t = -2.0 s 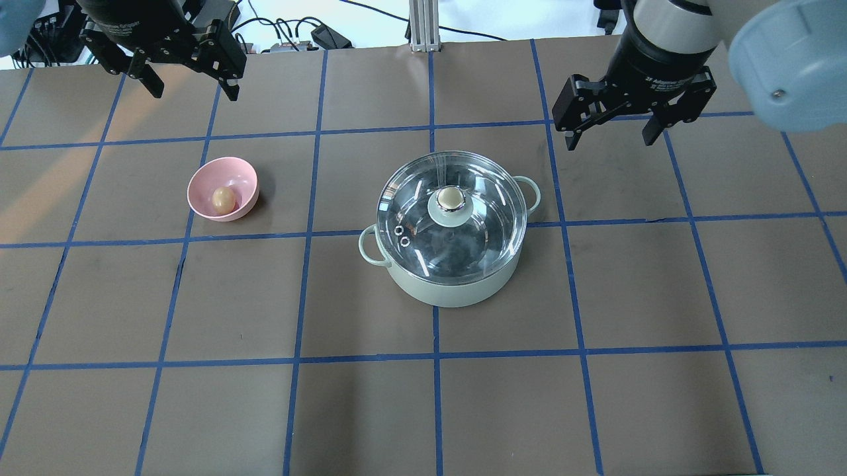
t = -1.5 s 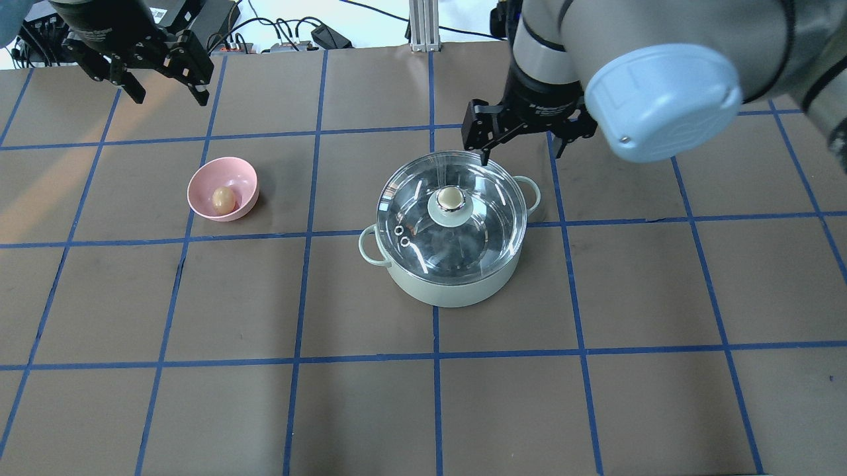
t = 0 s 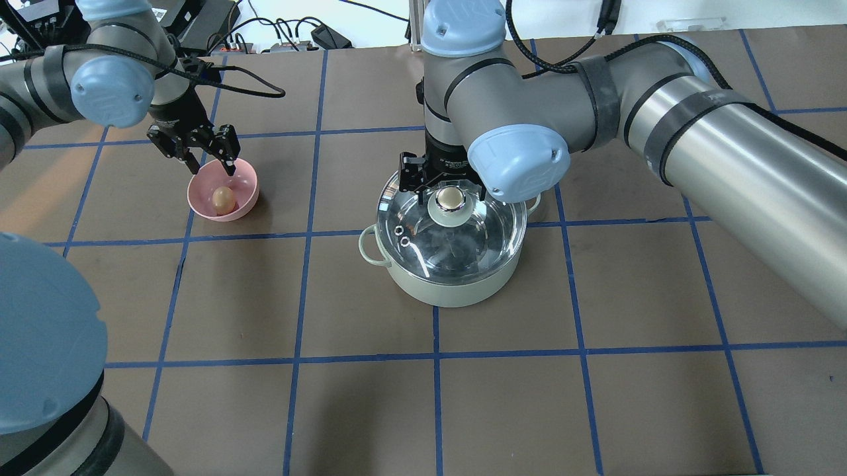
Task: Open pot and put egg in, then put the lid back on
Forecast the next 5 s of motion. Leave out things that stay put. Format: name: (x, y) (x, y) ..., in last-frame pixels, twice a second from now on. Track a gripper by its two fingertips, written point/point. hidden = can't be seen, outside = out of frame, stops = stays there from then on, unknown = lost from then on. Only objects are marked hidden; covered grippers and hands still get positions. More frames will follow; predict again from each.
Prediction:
glass pot lid: (451, 216) (454, 215) (455, 211) (528, 180) (580, 173) (632, 167) (679, 161) stops
brown egg: (224, 200) (224, 200) (224, 200) (224, 200) (226, 200) (227, 200) (229, 200) (225, 201) (217, 202) (203, 189) (224, 161)
robot's left gripper: (201, 179)/(234, 180) (205, 186)/(236, 188) (208, 191)/(239, 193) (211, 196)/(242, 198) (212, 196)/(242, 198) (213, 197)/(241, 198) (214, 199)/(242, 200) (219, 201)/(239, 201) (211, 199)/(232, 200) (184, 186)/(209, 185) (226, 153)/(254, 151)
robot's right gripper: (427, 206)/(481, 202) (438, 209)/(474, 207) (441, 200)/(471, 198) (495, 167)/(528, 165) (637, 140)/(672, 133) (668, 144)/(701, 136) stops

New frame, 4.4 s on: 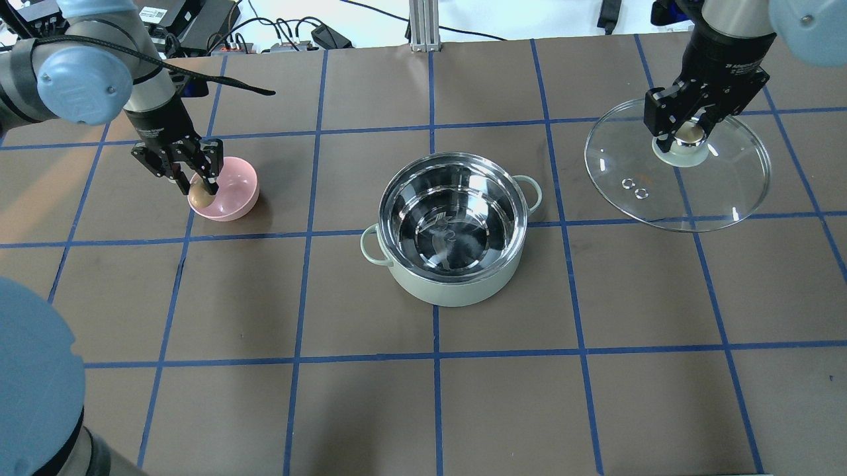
glass pot lid: (678, 163) (678, 163) (678, 163) (678, 163) (678, 163) (677, 163) (669, 163) (599, 167) (503, 188) (458, 201) (455, 208)
brown egg: (200, 193) (221, 165) (312, 153) (394, 170) (436, 187) (438, 200) (422, 206) stops
robot's left gripper: (186, 189)/(211, 188) (216, 158)/(244, 156) (299, 144)/(328, 145) (388, 171)/(415, 173) (422, 185)/(449, 187) (394, 174)/(450, 177) (307, 146)/(366, 148) (214, 123)/(275, 122) (183, 122)/(245, 118) stops
robot's right gripper: (666, 150)/(699, 141) (666, 150)/(699, 141) (666, 150)/(699, 141) (666, 150)/(699, 141) (666, 150)/(699, 141) (667, 150)/(699, 141) (664, 149)/(697, 141) (578, 152)/(614, 146) (472, 173)/(506, 172) (444, 186)/(476, 186) (443, 196)/(474, 196)

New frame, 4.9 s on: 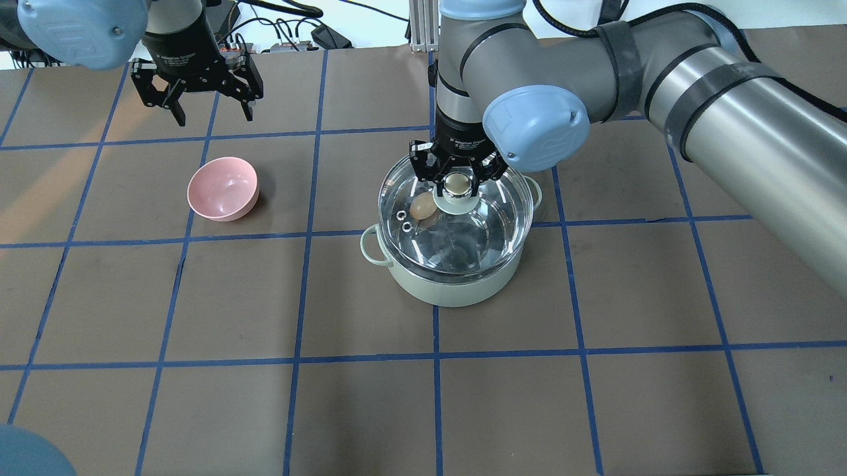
robot's left gripper: (187, 122)/(248, 117) (187, 122)/(248, 117) (193, 124)/(254, 116) (171, 117)/(241, 106) stops
robot's right gripper: (444, 196)/(474, 196) (443, 200)/(474, 199) (444, 205)/(474, 205) (445, 208)/(475, 208) (441, 210)/(471, 211) (440, 208)/(470, 209) (439, 203)/(469, 203) (436, 201)/(476, 201) (452, 167)/(503, 164) (580, 127)/(646, 113) (612, 131)/(682, 115)

